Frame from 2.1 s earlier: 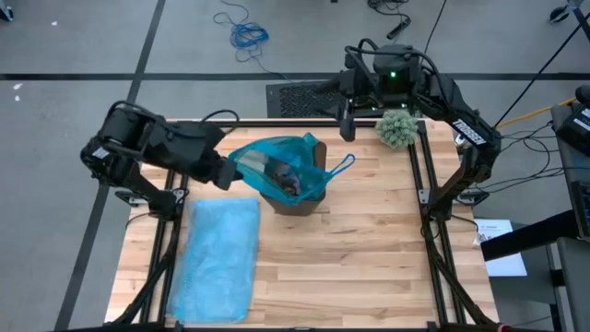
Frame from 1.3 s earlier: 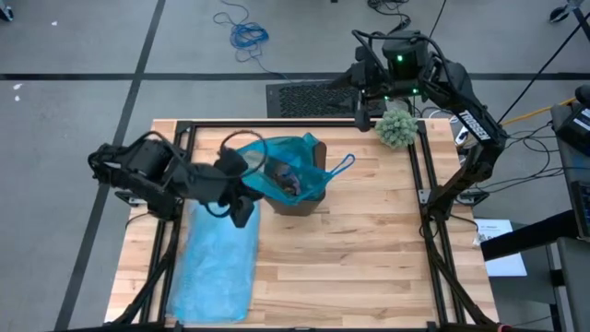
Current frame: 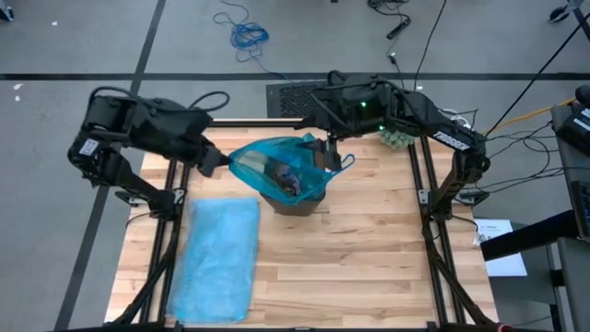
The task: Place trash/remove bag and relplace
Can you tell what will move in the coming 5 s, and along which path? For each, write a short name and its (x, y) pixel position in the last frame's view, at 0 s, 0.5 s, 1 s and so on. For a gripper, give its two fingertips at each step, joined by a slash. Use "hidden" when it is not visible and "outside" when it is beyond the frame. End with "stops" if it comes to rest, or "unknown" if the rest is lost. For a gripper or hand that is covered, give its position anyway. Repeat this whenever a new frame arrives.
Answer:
blue filled drawstring trash bag: (282, 168) (281, 168) (281, 169) (283, 167) (294, 162) stops
robot's left gripper: (233, 162)/(233, 162) (237, 185)/(237, 185) (216, 118)/(216, 118) (209, 121)/(209, 121) (234, 138)/(234, 138) (258, 150)/(266, 156) (260, 142)/(270, 147) (259, 155)/(259, 156) (249, 143)/(249, 143) (255, 141)/(255, 142) (263, 142)/(265, 144)
robot's right gripper: (296, 144)/(296, 129) (301, 143)/(300, 129) (279, 156)/(280, 138) (269, 141)/(270, 139) (301, 104)/(301, 104) (300, 108)/(300, 108) (298, 111)/(298, 111) stops

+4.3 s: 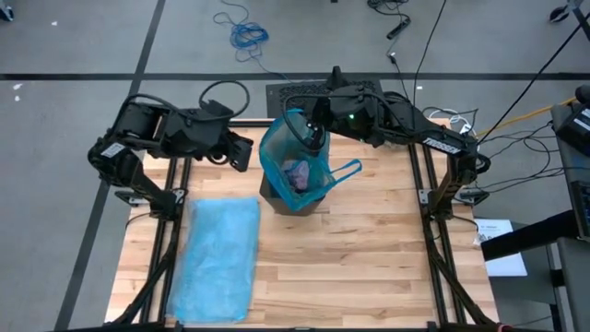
robot's left gripper: (252, 143)/(253, 143) (260, 140)/(261, 141) (259, 138)/(265, 143) (259, 139)/(265, 143) (252, 139)/(259, 144) (254, 135)/(261, 139) (257, 141)/(257, 142) (253, 134)/(253, 134) (261, 138)/(264, 141) (261, 147)/(265, 151) (262, 143)/(265, 144)

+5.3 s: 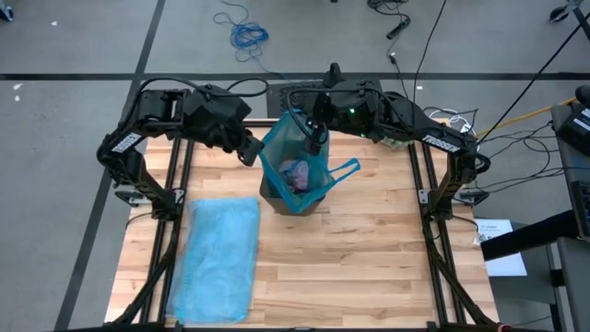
robot's left gripper: (263, 146)/(263, 146) (255, 139)/(255, 139) (256, 135)/(256, 135) (254, 137)/(254, 137) (258, 147)/(259, 148) (258, 148)/(259, 149) (253, 147)/(253, 147) (244, 148)/(244, 148) (248, 156)/(248, 156) (252, 161)/(252, 161) (254, 131)/(254, 131)
robot's right gripper: (294, 109)/(294, 109) (294, 109)/(294, 109) (291, 116)/(291, 114) (283, 131)/(285, 119) (282, 132)/(284, 118) (282, 133)/(285, 119) (283, 133)/(285, 120) (283, 134)/(286, 120) (284, 134)/(286, 120) (285, 138)/(287, 125) (306, 134)/(306, 133)

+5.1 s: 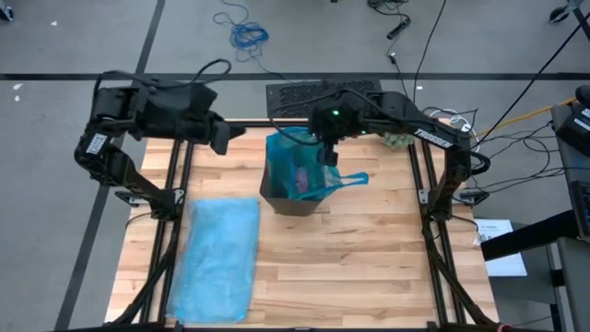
robot's left gripper: (245, 131)/(245, 131) (249, 135)/(253, 138) (252, 142)/(258, 145) (253, 137)/(259, 141) (260, 143)/(260, 144) (256, 137)/(257, 137) (248, 136)/(248, 136) (251, 135)/(251, 135) (251, 135)/(251, 135) (254, 129)/(254, 129) (252, 120)/(252, 120)
robot's right gripper: (310, 134)/(310, 134) (307, 134)/(307, 134) (305, 135)/(305, 135) (305, 137)/(305, 137) (305, 137)/(305, 137) (301, 133)/(301, 132) (295, 136)/(296, 123) (279, 142)/(284, 118) (271, 152)/(276, 128) (256, 168)/(264, 143) (265, 144)/(265, 143)

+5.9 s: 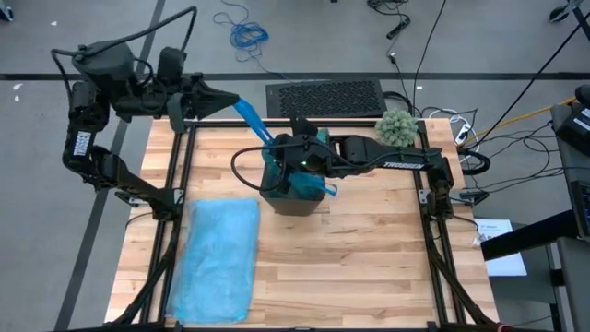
blue filled drawstring trash bag: (294, 161) (293, 160) (292, 159) (290, 156) (272, 144) (250, 129) (234, 131) (236, 138) stops
robot's left gripper: (236, 97)/(236, 97) (220, 89)/(220, 89) (217, 84)/(213, 86) (155, 71)/(155, 71) (180, 70)/(180, 70) (186, 71)/(186, 71) (205, 74)/(205, 74) (212, 83)/(212, 83) (211, 84)/(211, 84) (204, 112)/(204, 112) (205, 119)/(205, 119)
robot's right gripper: (272, 152)/(272, 152) (269, 151)/(269, 151) (270, 149)/(270, 149) (269, 143)/(269, 143) (263, 115)/(263, 115) (245, 85)/(245, 85) (224, 99)/(224, 99) (224, 117)/(224, 116) (222, 104)/(227, 94) (291, 99)/(291, 98) (293, 171)/(293, 171)

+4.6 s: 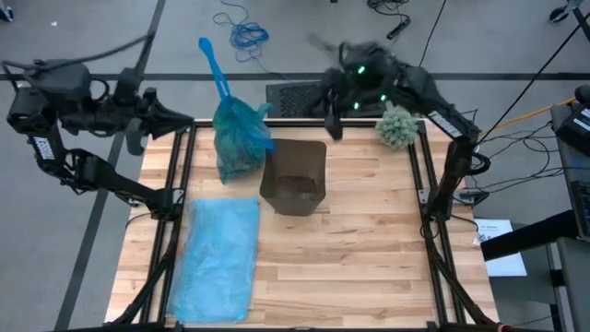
blue filled drawstring trash bag: (241, 137) (241, 137) (241, 137) (241, 137) (250, 144) (264, 153) (267, 155) (267, 156) (263, 153) (259, 148) (260, 148)
brown translucent trash bin: (293, 178) (293, 178) (293, 178) (293, 178) (306, 209) (315, 221) stops
robot's left gripper: (205, 123)/(205, 123) (205, 119)/(205, 119) (191, 116)/(191, 116) (185, 119)/(185, 119) (191, 128)/(191, 128) (244, 146)/(244, 146) (270, 152)/(270, 152) (286, 157)/(286, 157) (277, 141)/(277, 141) (252, 119)/(252, 119) (212, 114)/(212, 114)
robot's right gripper: (301, 116)/(301, 116) (297, 174)/(297, 174) (311, 196)/(311, 196) (311, 196)/(311, 196) (324, 243)/(324, 243) (342, 220)/(342, 220) (347, 202)/(347, 202) (349, 202)/(349, 202) (353, 197)/(353, 197) (349, 184)/(349, 184) (342, 181)/(342, 181)

